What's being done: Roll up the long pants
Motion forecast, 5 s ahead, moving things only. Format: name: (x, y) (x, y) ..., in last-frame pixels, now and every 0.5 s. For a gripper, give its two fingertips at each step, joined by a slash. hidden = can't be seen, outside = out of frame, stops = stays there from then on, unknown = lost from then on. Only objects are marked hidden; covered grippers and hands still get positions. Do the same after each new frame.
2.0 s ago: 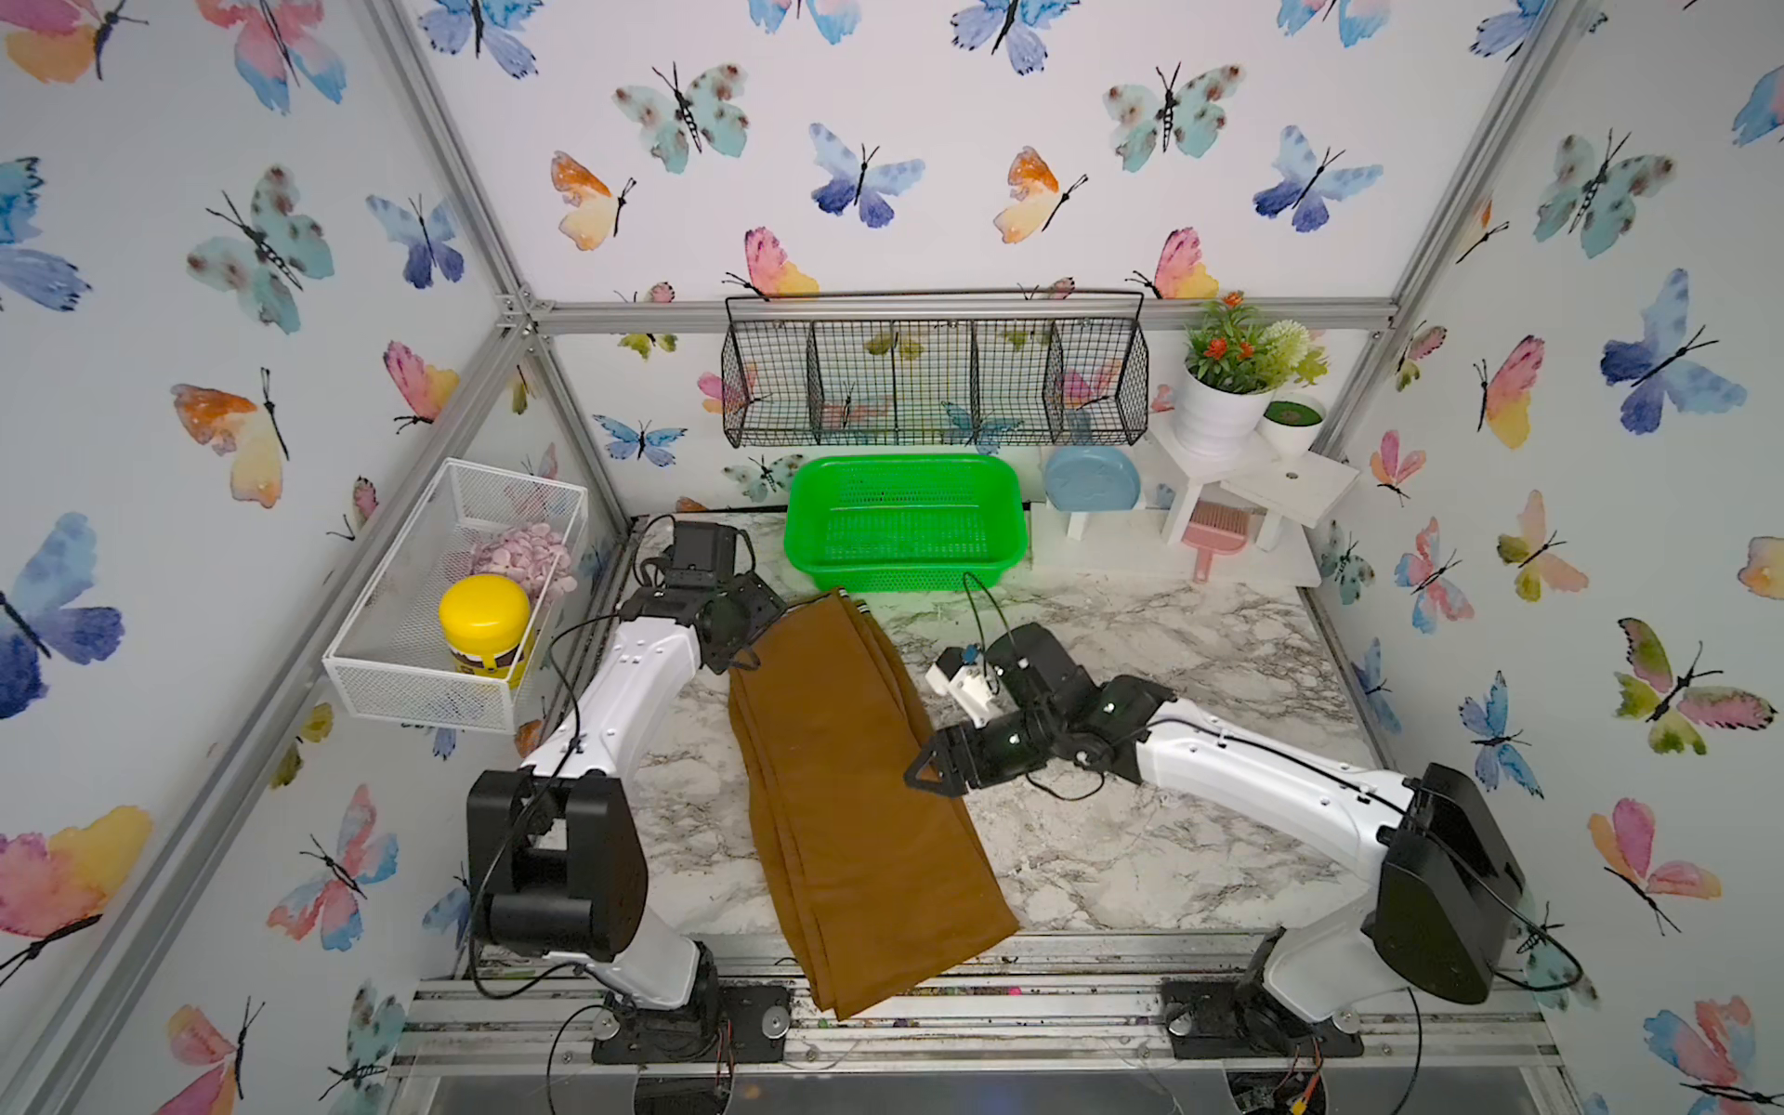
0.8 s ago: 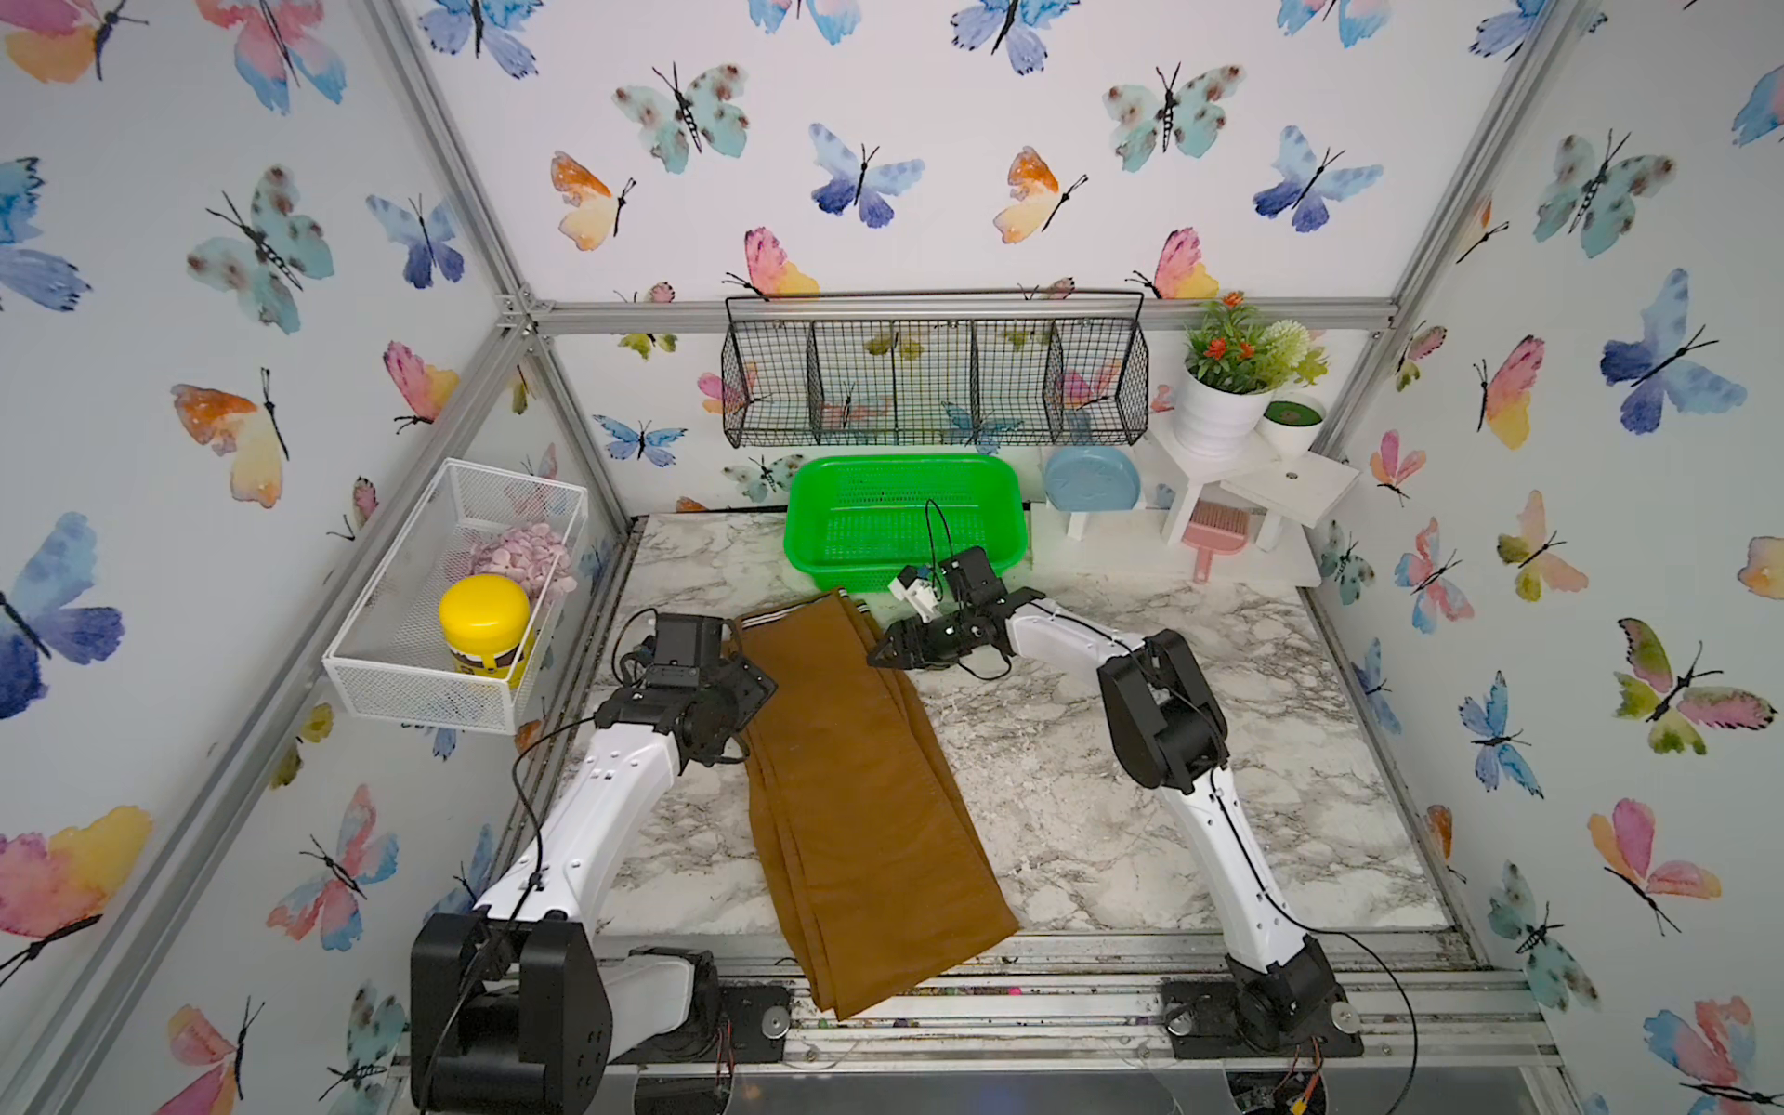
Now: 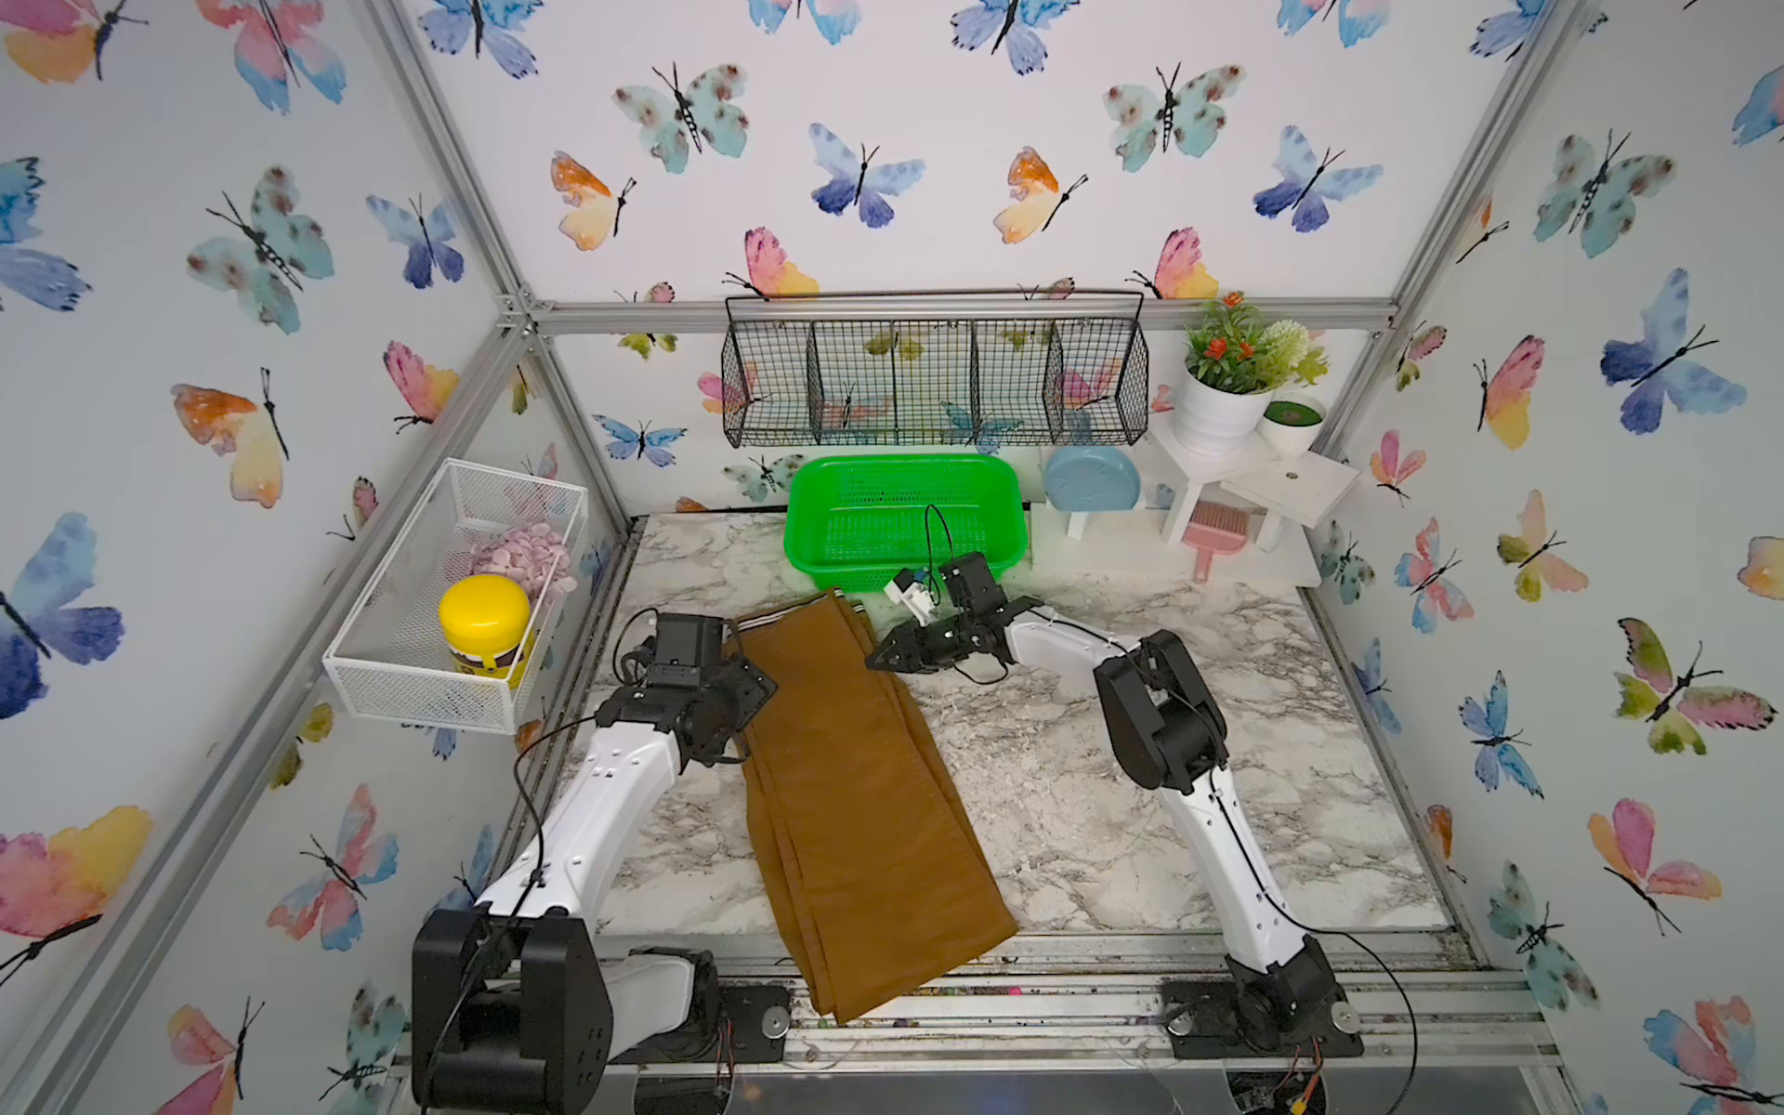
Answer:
brown long pants: (859, 811) (864, 831) (927, 806) (956, 794) stops
robot's left gripper: (723, 728)/(763, 682) (724, 730)/(763, 684) (727, 732)/(765, 686) (741, 730)/(784, 688) (793, 751)/(843, 718) (758, 784)/(809, 743) (725, 796)/(771, 747) stops
robot's right gripper: (861, 661)/(871, 661) (888, 677)/(890, 677) (998, 662)/(999, 662) (1013, 643)/(1032, 650) (996, 672)/(1033, 659) (968, 967)/(996, 922) (975, 994)/(1006, 946) (971, 1012)/(1001, 962) (971, 991)/(1003, 946) (965, 992)/(989, 956) (970, 979)/(979, 966)

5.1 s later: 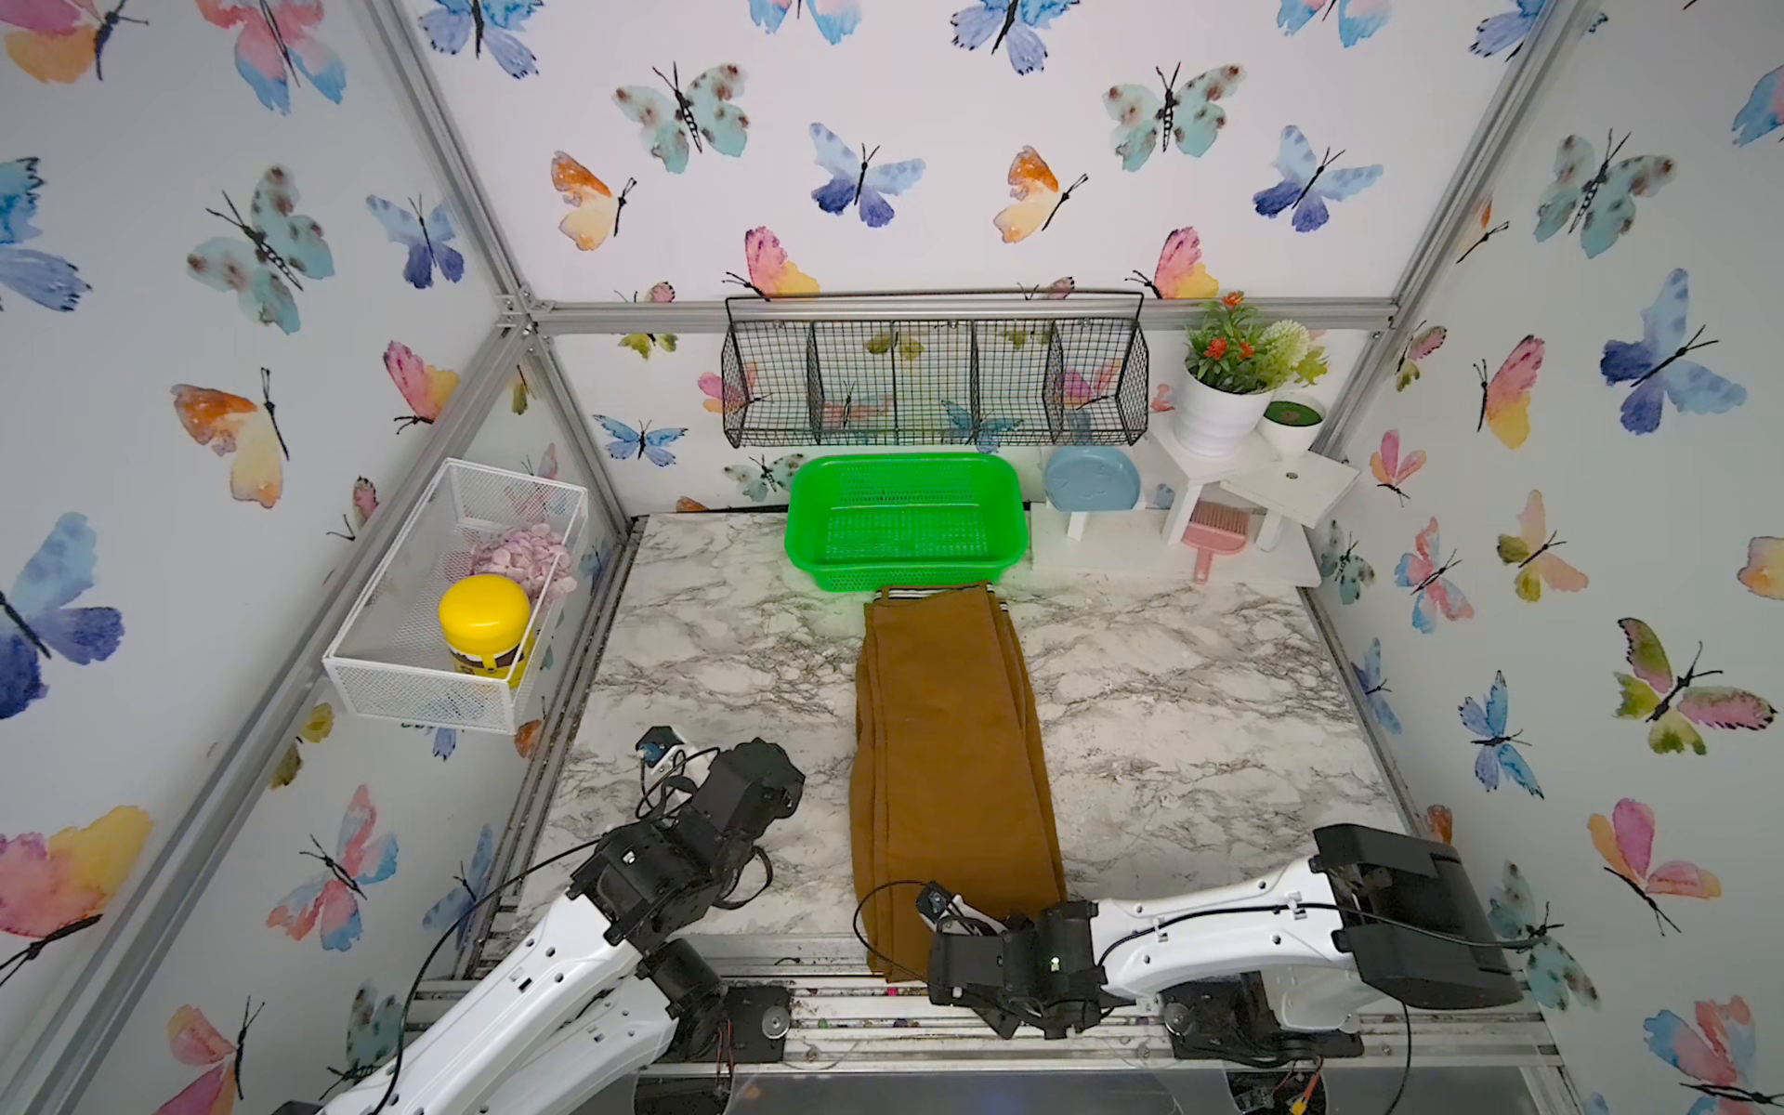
brown long pants: (956, 792) (953, 779) (950, 766) (948, 752) (949, 757) (956, 794) stops
robot's left gripper: (729, 802)/(778, 752) (762, 798)/(807, 758) (766, 794)/(810, 756) (823, 763)/(833, 756) (882, 769)/(883, 768) (924, 815)/(926, 815) (856, 772)/(859, 769) (791, 767)/(831, 725) (791, 782)/(829, 739) (785, 781)/(821, 737) (780, 789)/(816, 744)
robot's right gripper: (970, 972)/(980, 959) (959, 933)/(968, 921) (958, 879)/(967, 871) (947, 808)/(955, 802) (935, 797)/(943, 793) (918, 778)/(929, 772) (938, 804)/(971, 771) (960, 961)/(982, 904) (961, 990)/(980, 922) (950, 1013)/(965, 945) (943, 1009)/(958, 955)

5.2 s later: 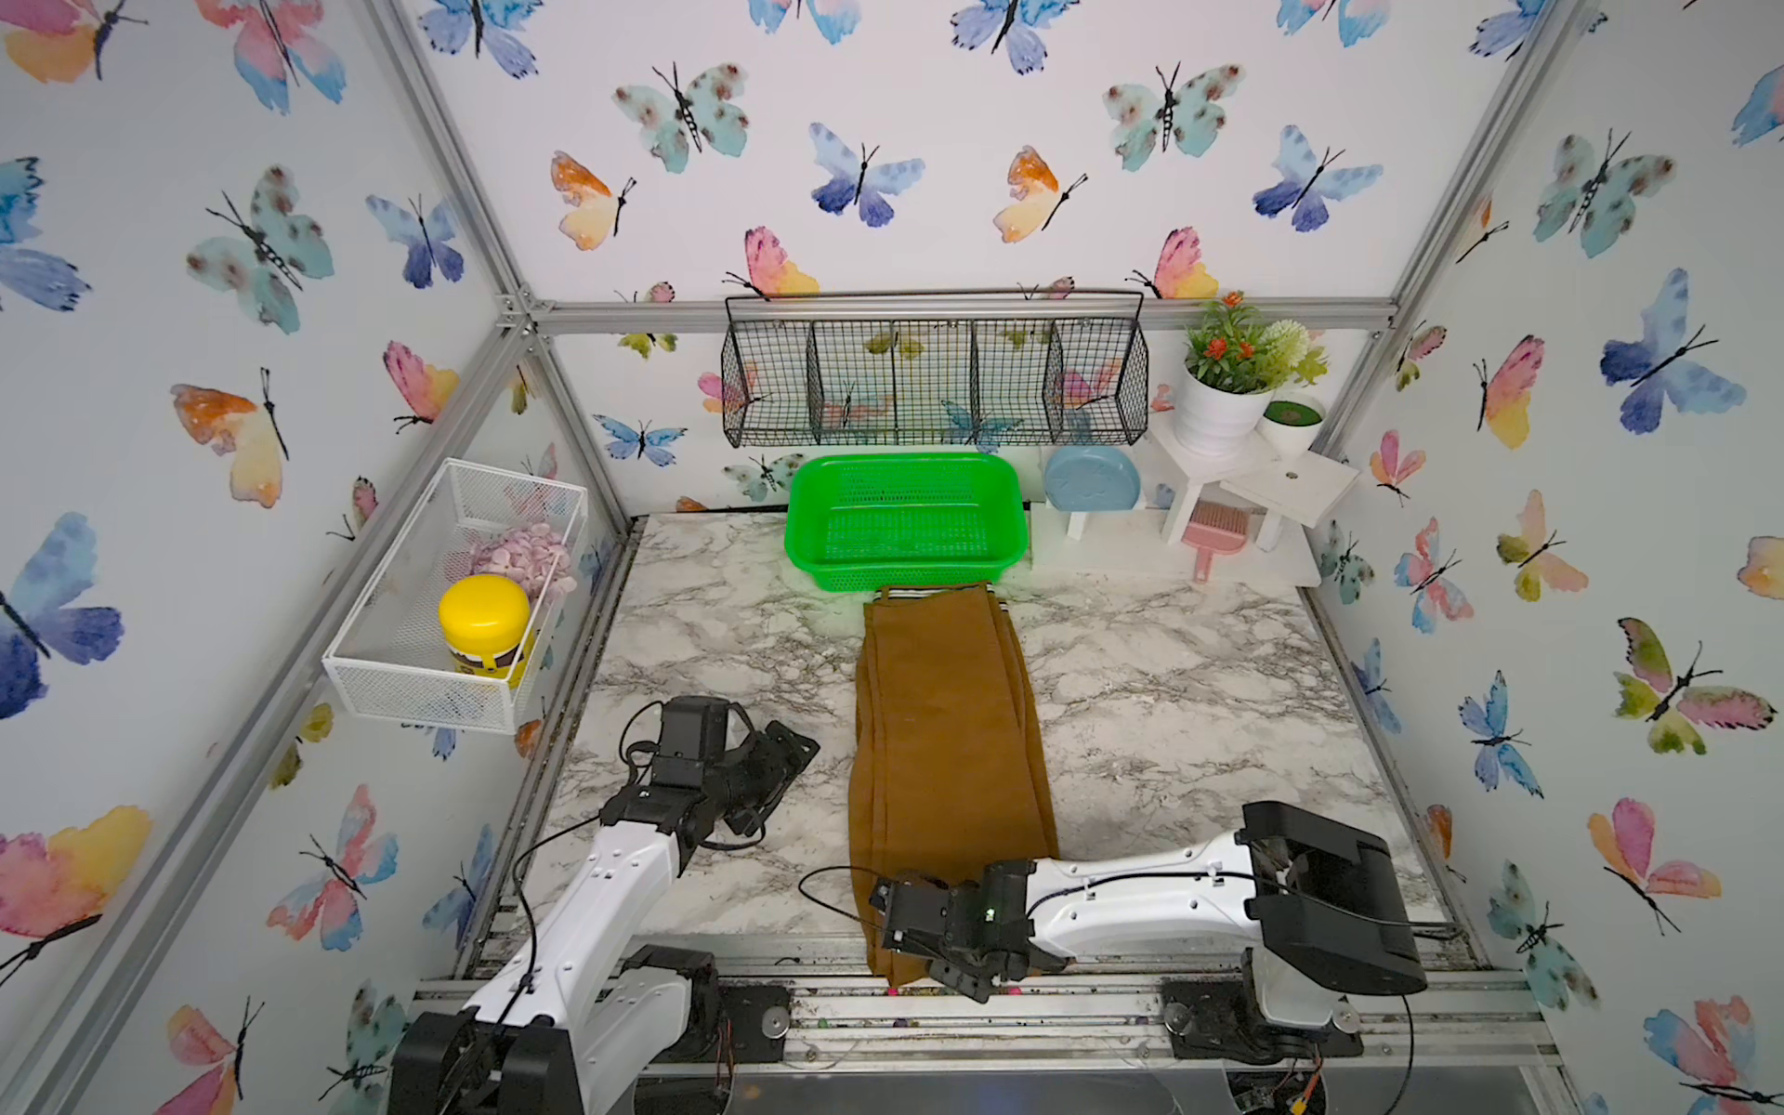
brown long pants: (953, 792) (953, 788) (947, 779) (939, 758) (935, 744) stops
robot's left gripper: (781, 790)/(816, 745) (757, 783)/(785, 739) (756, 774)/(779, 737) (775, 762)/(792, 737) (830, 762)/(835, 756) (888, 816)/(890, 816) (882, 834)/(883, 834) (879, 835)/(880, 834) (878, 833)/(879, 833) (832, 819)/(833, 818) (923, 763)/(924, 762)
robot's right gripper: (943, 962)/(960, 921) (950, 936)/(954, 927) (930, 909)/(934, 902) (916, 865)/(920, 862) (903, 809)/(907, 810) (898, 784)/(901, 785) (901, 766)/(905, 767) (886, 749)/(893, 744) (922, 816)/(929, 815) (966, 799)/(971, 799) (966, 799)/(970, 799)

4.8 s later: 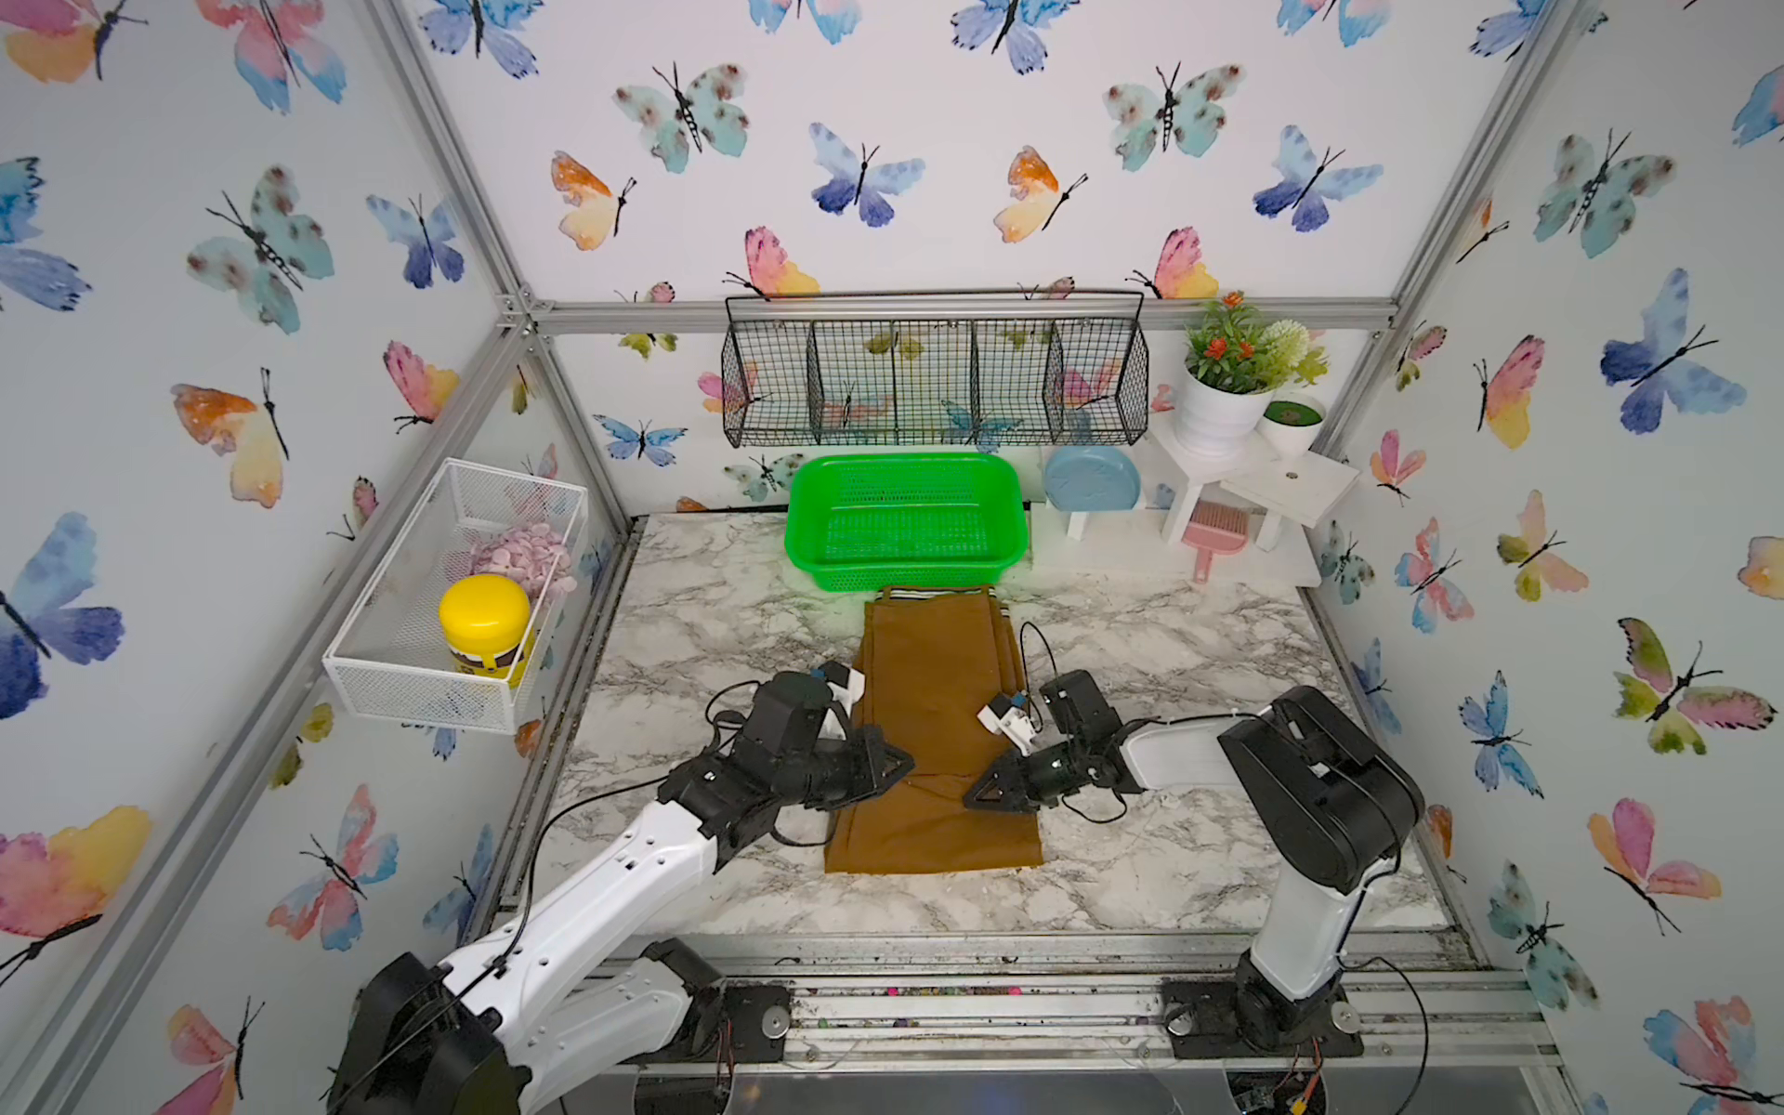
robot's left gripper: (907, 762)/(908, 762) (905, 835)/(906, 835) (908, 829)/(909, 828) (908, 828)/(909, 828) (908, 828)/(909, 828) (906, 824)/(907, 824) (904, 820)/(904, 819) (893, 803)/(894, 802) (882, 770)/(882, 770) (864, 750)/(865, 749) (871, 731)/(872, 731)
robot's right gripper: (966, 799)/(970, 799) (968, 795)/(973, 796) (935, 779)/(963, 755) (944, 859)/(969, 816) (944, 895)/(963, 848) (941, 883)/(959, 841) (942, 871)/(952, 847) (945, 858)/(949, 850) (936, 829)/(942, 822) (921, 845)/(926, 840) (920, 855)/(926, 852)

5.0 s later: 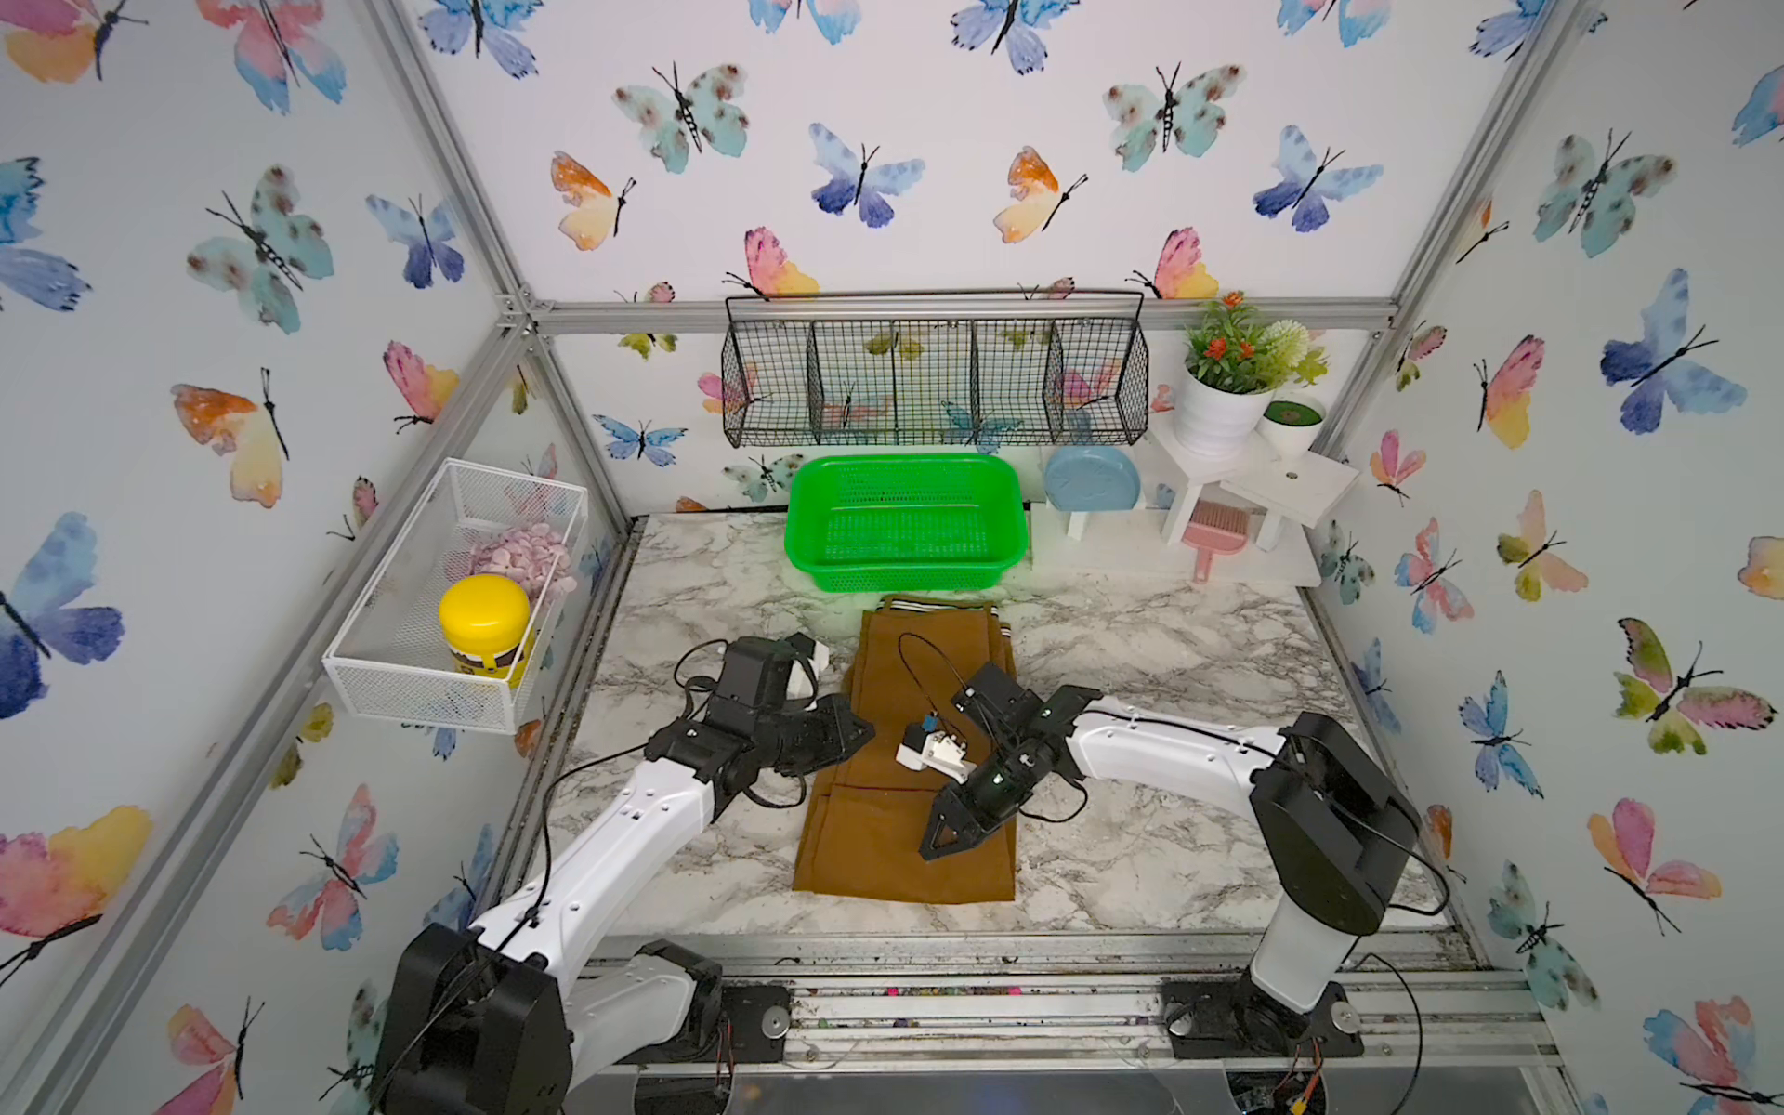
brown long pants: (914, 758) (914, 758) (916, 758) (917, 758) (918, 753) (919, 747) (911, 749) (906, 735) (914, 722) stops
robot's left gripper: (871, 731)/(872, 731) (866, 799)/(867, 799) (871, 816)/(872, 816) (874, 818)/(875, 817) (874, 817)/(875, 817) (859, 760)/(860, 760) (853, 756)/(854, 756) (849, 721)/(850, 720) (850, 725)/(851, 725) (863, 756)/(864, 755) (875, 717)/(876, 717)
robot's right gripper: (920, 855)/(926, 852) (916, 865)/(939, 828) (926, 922)/(942, 874) (916, 921)/(930, 874) (915, 881)/(923, 865) (917, 868)/(921, 861) (911, 849)/(915, 845) (900, 797)/(903, 797) (908, 739)/(911, 740) stops

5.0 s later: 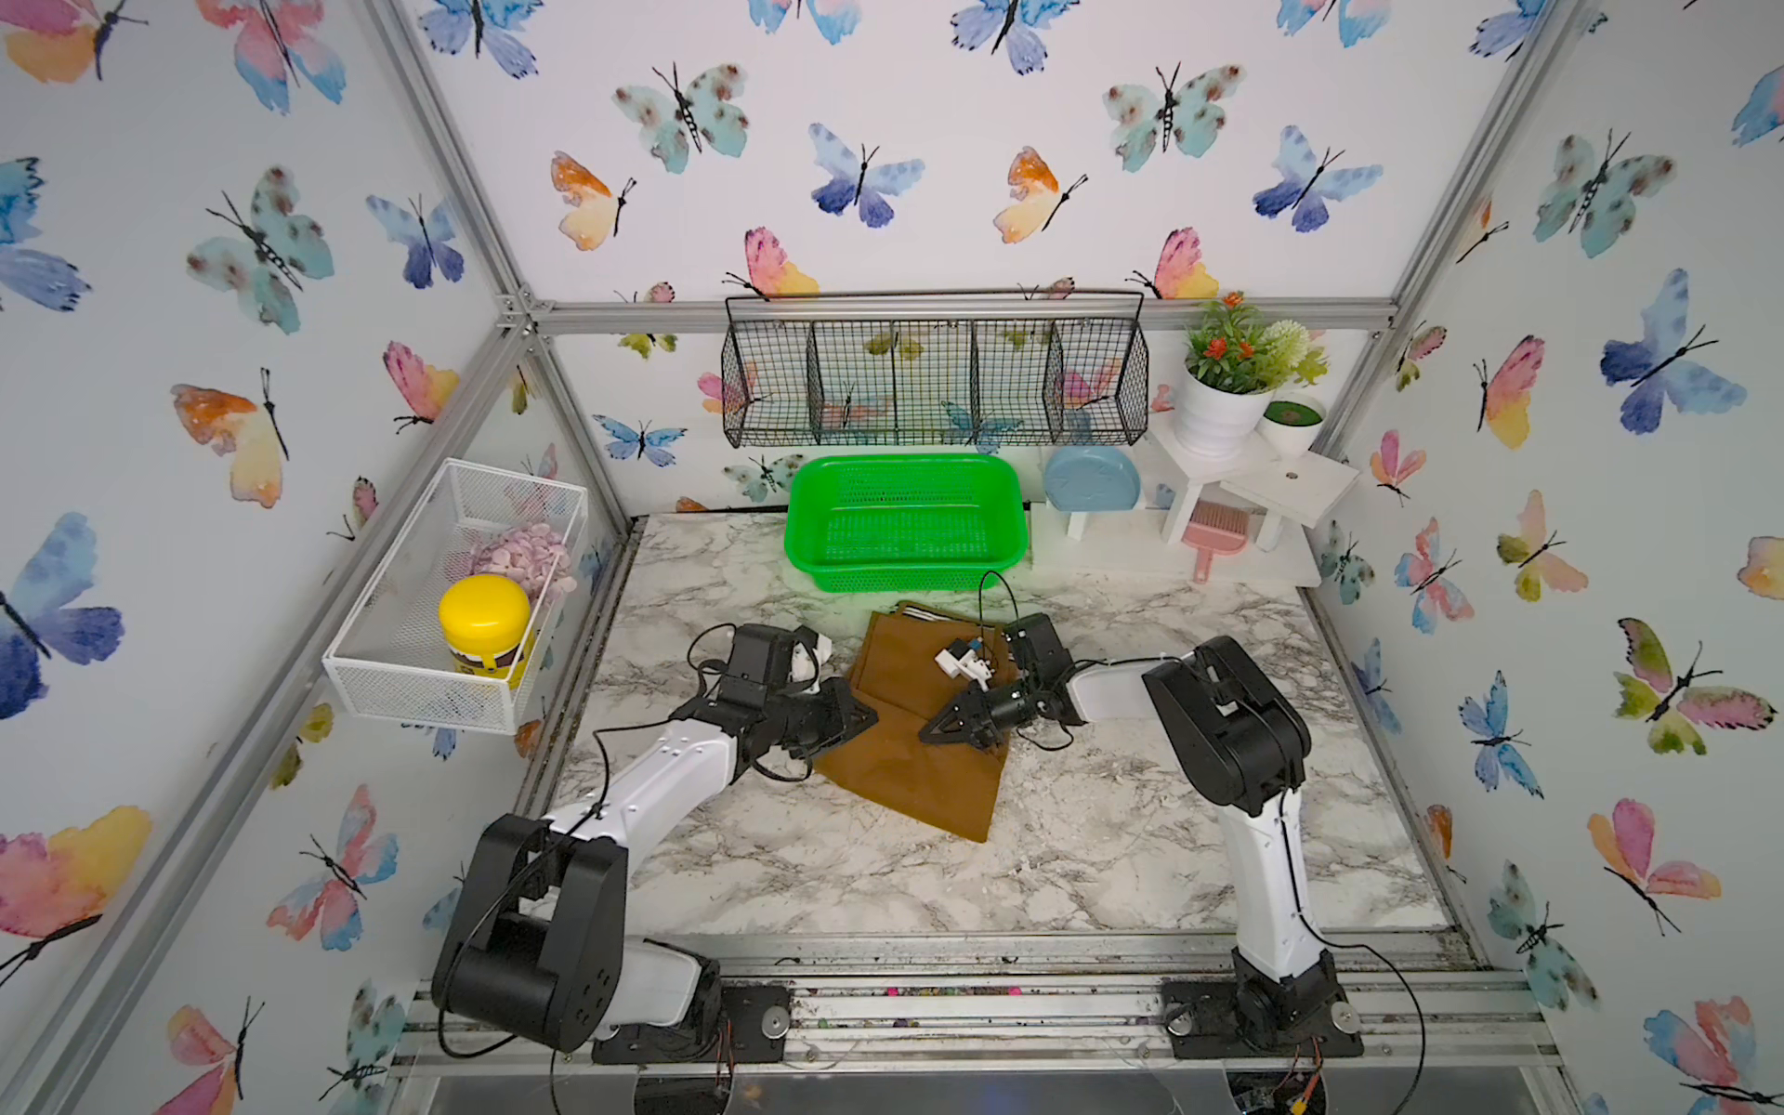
robot's left gripper: (875, 718)/(876, 717) (870, 735)/(870, 734) (862, 737)/(863, 736) (862, 736)/(863, 736) (862, 736)/(863, 736) (797, 726)/(798, 726) (793, 671)/(794, 671) (863, 706)/(864, 705) (817, 673)/(818, 673) (881, 709)/(881, 708) (872, 733)/(873, 732)
robot's right gripper: (921, 735)/(923, 737) (923, 734)/(926, 736) (949, 693)/(957, 693) (898, 751)/(905, 750) (942, 773)/(946, 773) stops

